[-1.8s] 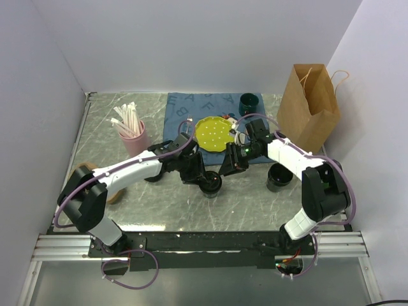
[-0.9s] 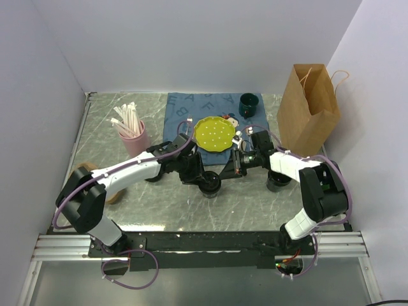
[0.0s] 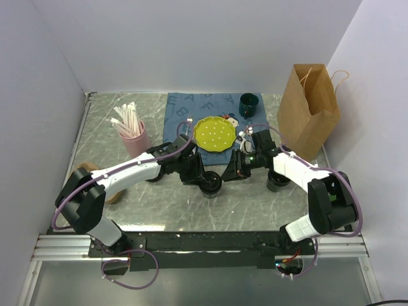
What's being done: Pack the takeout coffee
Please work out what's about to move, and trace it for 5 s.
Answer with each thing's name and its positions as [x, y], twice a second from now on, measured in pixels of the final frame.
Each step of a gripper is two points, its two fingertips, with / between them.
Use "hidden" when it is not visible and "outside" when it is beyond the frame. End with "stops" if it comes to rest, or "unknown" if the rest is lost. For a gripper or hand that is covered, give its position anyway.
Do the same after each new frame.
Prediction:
robot's left gripper: [199, 185]/[207, 183] [200, 185]/[208, 183] [200, 186]/[207, 184] [200, 186]/[208, 184] [202, 187]/[210, 184] [202, 188]/[210, 185] [196, 191]/[208, 188] [189, 187]/[202, 183] [185, 182]/[194, 180] [187, 184]/[196, 181] [187, 184]/[196, 182]
robot's right gripper: [221, 178]/[223, 180] [222, 185]/[224, 186] [220, 187]/[221, 188] [221, 187]/[223, 188] [220, 176]/[229, 179] [215, 184]/[223, 186] [214, 182]/[221, 183] [214, 183]/[220, 183] [212, 183]/[217, 183] stops

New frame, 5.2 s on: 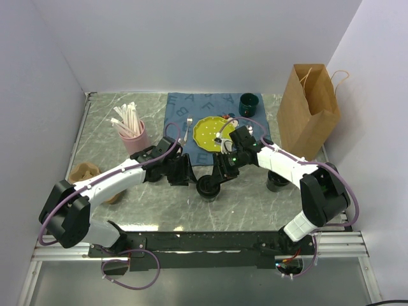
robot's left gripper: [188, 184]/[196, 182] [192, 183]/[197, 182] [195, 185]/[198, 184] [196, 185]/[200, 183] [191, 187]/[199, 185] [189, 182]/[197, 181] [192, 181]/[199, 180] [196, 183]/[200, 182] [197, 182]/[202, 180] [186, 180]/[193, 178] [190, 191]/[195, 189]

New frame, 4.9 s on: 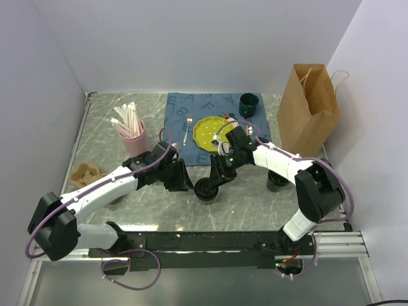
robot's left gripper: [187, 189]/[193, 188] [193, 191]/[197, 190] [193, 192]/[197, 190] [196, 193]/[199, 191] [188, 191]/[194, 189] [187, 192]/[193, 190] [193, 194]/[195, 193] [195, 193]/[198, 192] [183, 193]/[195, 189] [183, 187]/[195, 184] [183, 185]/[196, 182]

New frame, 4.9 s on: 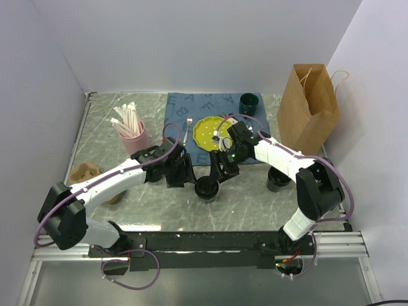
black lidded coffee cup: [207, 189] [207, 189] [207, 189] [207, 189] [206, 189] [206, 188] [206, 188] [206, 188] [207, 188] [225, 184] [244, 178]
robot's left gripper: [183, 185]/[196, 182] [184, 183]/[197, 181] [187, 184]/[198, 182] [189, 185]/[199, 182] [191, 186]/[200, 183] [190, 167]/[206, 163] [141, 172]/[163, 161] [124, 173]/[145, 161] [122, 175]/[143, 163] [121, 174]/[143, 163] [126, 169]/[149, 159]
robot's right gripper: [209, 183]/[218, 182] [213, 181]/[220, 180] [218, 187]/[224, 187] [218, 188]/[220, 188] [217, 189]/[218, 189] [216, 179]/[229, 177] [200, 179]/[219, 173] [197, 185]/[215, 180] [197, 187]/[215, 182] [216, 181]/[233, 179] [238, 172]/[255, 174]

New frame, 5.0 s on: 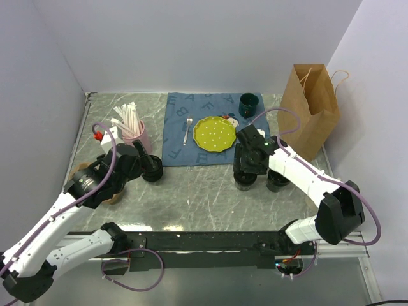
brown paper bag: [308, 112] [308, 112] [308, 112] [308, 112] [308, 110] [307, 109] [310, 81] [264, 78] [210, 112] [206, 150] [206, 175]
robot's left gripper: [127, 169]/[149, 159] [129, 166]/[152, 157] [133, 160]/[156, 152] [141, 165]/[163, 159] [143, 166]/[166, 160] [144, 165]/[166, 159] [139, 163]/[162, 155] [127, 157]/[151, 148] [103, 138]/[127, 124] [106, 142]/[129, 127] [124, 154]/[146, 139]
robot's right gripper: [238, 171]/[255, 173] [239, 163]/[258, 165] [270, 119]/[291, 121] [300, 94]/[322, 97] [293, 100]/[311, 100] [304, 101]/[304, 101] [318, 77]/[318, 77] [276, 69]/[276, 69] [237, 117]/[237, 117] [231, 151]/[231, 151] [225, 174]/[225, 174]

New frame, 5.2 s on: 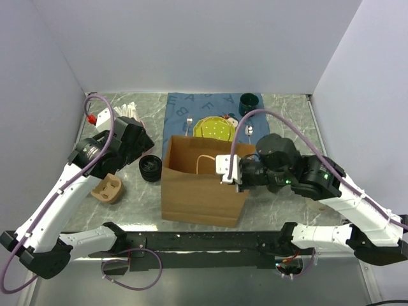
brown paper bag: [207, 180] [199, 182] [195, 182] stops
brown pulp cup carrier: [96, 181] [96, 181] [96, 181] [96, 181] [96, 181] [96, 181] [96, 181] [96, 181] [95, 180] [92, 177] [86, 166]
robot's left gripper: [126, 158]/[147, 142] [117, 168]/[136, 149] [109, 171]/[123, 151] [93, 172]/[103, 153] [83, 182]/[89, 166] [89, 186]/[96, 175] [88, 189]/[96, 178] [89, 187]/[97, 178] [89, 185]/[96, 178] [87, 178]/[91, 173] [82, 166]/[87, 160]
robot's right gripper: [223, 177]/[223, 177] [216, 185]/[216, 185] [212, 192]/[211, 176] [217, 197]/[217, 174] [226, 196]/[230, 173] [224, 191]/[230, 168] [224, 190]/[230, 167] [221, 191]/[226, 167] [220, 191]/[224, 168] [219, 192]/[223, 168] [215, 191]/[219, 168]

